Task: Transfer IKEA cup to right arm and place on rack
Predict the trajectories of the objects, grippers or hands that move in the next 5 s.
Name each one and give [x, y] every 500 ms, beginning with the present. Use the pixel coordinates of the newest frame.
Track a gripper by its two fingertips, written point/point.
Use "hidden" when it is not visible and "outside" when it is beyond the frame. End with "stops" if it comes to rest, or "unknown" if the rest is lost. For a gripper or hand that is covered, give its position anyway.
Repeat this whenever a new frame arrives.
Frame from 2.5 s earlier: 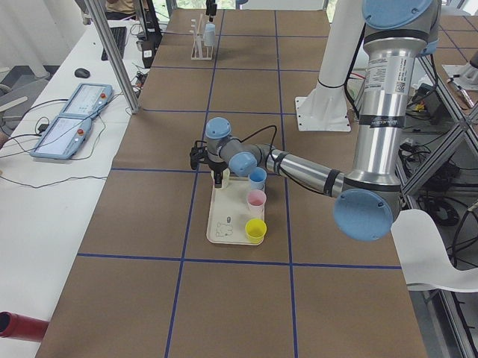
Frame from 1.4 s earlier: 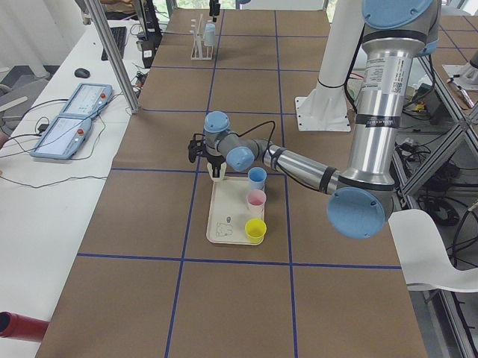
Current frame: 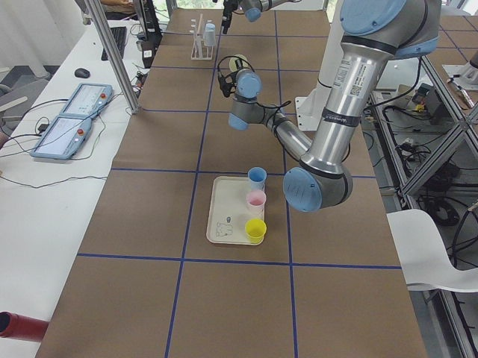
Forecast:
cream cup: [238, 65] [251, 53] [259, 45] [257, 44] [256, 43] [257, 42] [257, 41] [256, 40] [254, 39] [250, 39] [232, 37]
robot's left gripper: [244, 69]/[244, 69] [259, 56]/[259, 56] [263, 58]/[263, 57] [260, 56]/[260, 56] [259, 52]/[259, 52] [259, 50]/[259, 50] [261, 50]/[260, 49] [261, 49]/[261, 49] [261, 50]/[260, 46] [254, 66]/[248, 50] [222, 92]/[216, 71]
robot's right gripper: [226, 28]/[227, 36] [238, 20]/[238, 36] [249, 19]/[250, 38] [252, 22]/[253, 41] [254, 26]/[256, 44] [255, 27]/[257, 46] [256, 28]/[257, 47] [256, 30]/[258, 47] [256, 32]/[257, 46] [249, 30]/[249, 44] [231, 33]/[230, 41]

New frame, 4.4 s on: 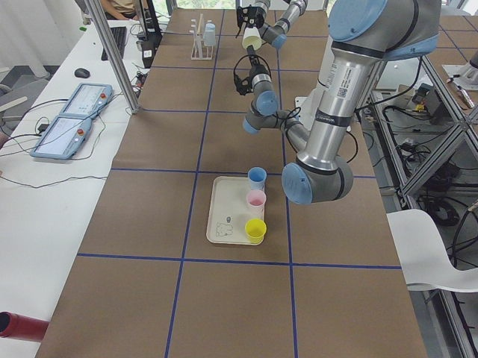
cream cup: [252, 39] [234, 37] [222, 32] [219, 20] [216, 9] [214, 9] [213, 11] [211, 13] [211, 16] [211, 18] [211, 21]
robot's left gripper: [256, 63]/[250, 48] [226, 88]/[220, 68] [198, 120]/[196, 97] [184, 150]/[185, 127] [176, 173]/[180, 150] [182, 188]/[186, 165] [185, 191]/[189, 168] stops
robot's right gripper: [251, 30]/[251, 44] [233, 33]/[232, 42] [220, 26]/[218, 30] [214, 10]/[213, 9] [218, 7]/[215, 3] [217, 10]/[214, 6] [216, 11]/[213, 7] [213, 14]/[210, 10] [212, 16]/[210, 12] [213, 19]/[210, 15] [212, 23]/[209, 18]

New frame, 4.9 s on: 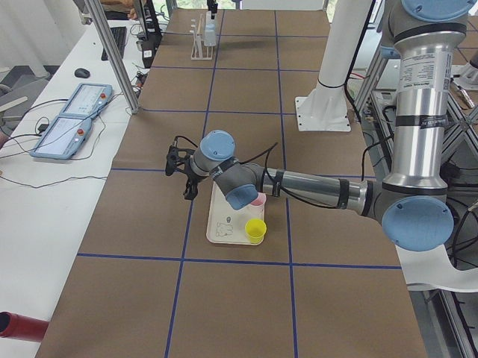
yellow cup: [255, 230] [255, 230] [255, 230] [255, 230] [255, 230] [255, 230] [254, 230] [253, 229] [237, 205] [209, 156] [212, 105]
robot's left gripper: [186, 194]/[190, 170] [189, 196]/[192, 173] [204, 211]/[207, 189] [232, 237]/[234, 214] [249, 249]/[249, 225] [255, 249]/[255, 227] [257, 249]/[257, 233] [256, 239]/[256, 239] [235, 217]/[235, 217] [208, 161]/[208, 160] [209, 103]/[209, 102]
robot's right gripper: [213, 22]/[210, 18] [212, 24]/[207, 19] [211, 24]/[207, 19] [211, 22]/[207, 16] [215, 19]/[212, 14] [218, 20]/[215, 15] [220, 20]/[217, 16] [220, 21]/[216, 16] [220, 20]/[216, 16] [222, 18]/[220, 16] [224, 18]/[222, 18]

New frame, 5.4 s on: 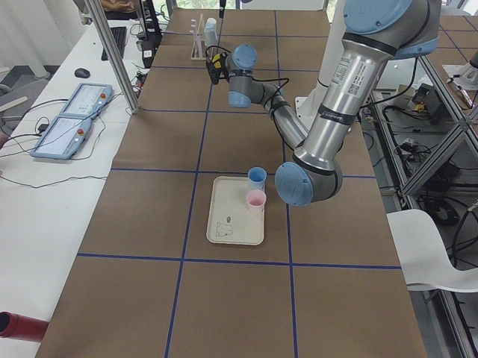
yellow cup: [220, 62] [229, 53] [239, 43] [245, 37] [249, 33] [254, 30] stops
robot's left gripper: [224, 73]/[224, 73] [240, 57]/[239, 56] [244, 50]/[244, 49] [245, 46]/[245, 45] [253, 40]/[253, 39] [258, 37]/[258, 37] [260, 35]/[260, 35] [261, 35]/[261, 34] [261, 35]/[261, 34] [261, 36]/[260, 34] [262, 41]/[256, 29]
robot's right gripper: [222, 19]/[222, 21] [226, 23]/[226, 28] [234, 25]/[234, 35] [243, 25]/[243, 40] [245, 20]/[246, 37] [246, 18]/[248, 36] [249, 17]/[250, 37] [250, 18]/[252, 37] [250, 18]/[252, 37] [250, 23]/[252, 36] [250, 23]/[252, 36]

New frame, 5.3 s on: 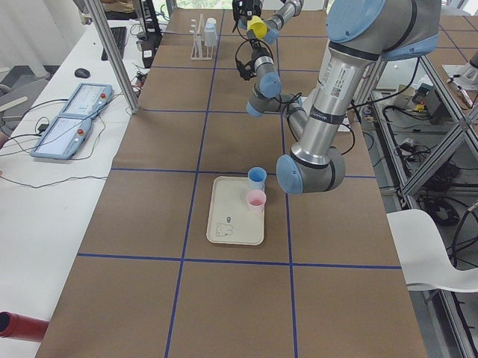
yellow cup: [257, 28] [235, 28] [214, 28] [200, 25] [195, 19] [189, 13] [189, 17] [190, 21] [190, 25] [192, 28] [192, 31]
robot's left gripper: [259, 47]/[251, 31] [233, 69]/[225, 50] [213, 93]/[206, 72] [199, 118]/[196, 96] [194, 130]/[192, 108] [193, 142]/[192, 119] [191, 151]/[192, 129] [195, 152]/[196, 130] [195, 151]/[196, 130] [196, 151]/[197, 130] [195, 164]/[197, 143]
robot's right gripper: [250, 23]/[251, 36] [230, 23]/[230, 34] [207, 24]/[208, 31] [196, 22]/[196, 25] [188, 15]/[188, 13] [186, 14]/[187, 10] [186, 18]/[187, 14] [184, 21]/[185, 17] [187, 27]/[188, 23] [189, 32]/[190, 27] [189, 32]/[190, 27]

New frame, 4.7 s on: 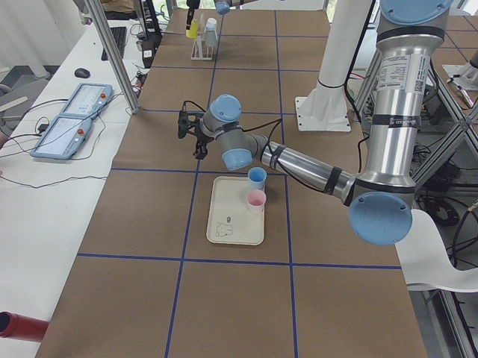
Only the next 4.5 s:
pink cup: [256, 201] [256, 201] [256, 201] [256, 201] [256, 201] [253, 196] [249, 190] [246, 183] [236, 135] [226, 82]
robot's left gripper: [195, 154]/[197, 132] [199, 175]/[202, 153] [221, 200]/[223, 178] [240, 212]/[241, 191] [250, 216]/[251, 196] [255, 218]/[255, 204] [258, 205]/[258, 204] [244, 191]/[244, 190] [224, 140]/[224, 140] [231, 87]/[231, 86]
robot's right gripper: [189, 32]/[190, 28] [189, 32]/[190, 26] [194, 27]/[195, 22] [212, 22]/[213, 18] [218, 20]/[220, 16] [219, 20]/[220, 17] [219, 20]/[220, 17] [219, 21]/[219, 18] [223, 23]/[224, 24] [231, 19]/[231, 26]

